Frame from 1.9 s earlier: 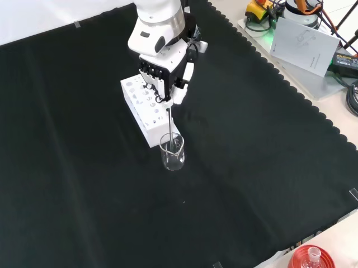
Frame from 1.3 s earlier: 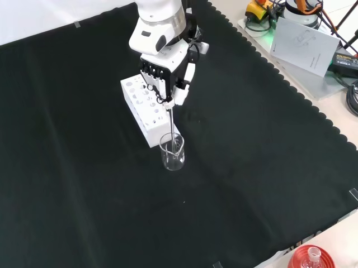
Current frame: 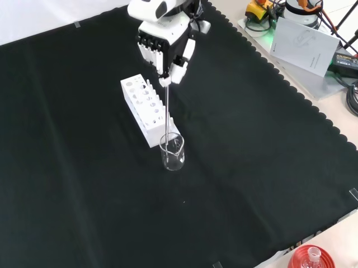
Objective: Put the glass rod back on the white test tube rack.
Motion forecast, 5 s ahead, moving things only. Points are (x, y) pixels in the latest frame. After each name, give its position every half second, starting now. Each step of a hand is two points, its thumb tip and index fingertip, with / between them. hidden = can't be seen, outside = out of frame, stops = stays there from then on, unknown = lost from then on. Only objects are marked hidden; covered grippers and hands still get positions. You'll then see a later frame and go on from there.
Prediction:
glass rod: (167, 111) (167, 98) (159, 78) (152, 73) (145, 68) (141, 66) (143, 69) (143, 71) (142, 69) (142, 69) (143, 72)
white five-fingered robot hand: (173, 82)/(166, 85) (174, 68)/(166, 70) (168, 46)/(159, 47) (160, 43)/(151, 44) (151, 40)/(143, 41) (147, 38)/(139, 40) (149, 41)/(142, 43) (149, 46)/(141, 47) (145, 48)/(138, 50) (147, 50)/(139, 52) (147, 52)/(139, 54)

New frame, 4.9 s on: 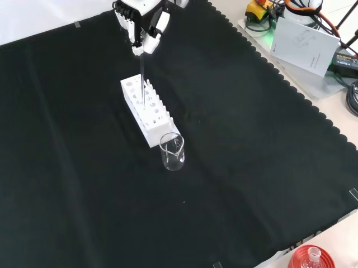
glass rod: (143, 71) (143, 74) (144, 77) (144, 81) (144, 84) (146, 89) (147, 94) (147, 98) stops
white five-fingered robot hand: (147, 51)/(139, 54) (148, 55)/(139, 57) (148, 58)/(140, 61) (147, 62)/(139, 65) (147, 67)/(139, 70) (148, 74)/(141, 76) (150, 80)/(143, 83) (151, 86)/(144, 89) (150, 88)/(144, 91) (150, 88)/(142, 91) (152, 86)/(134, 90)

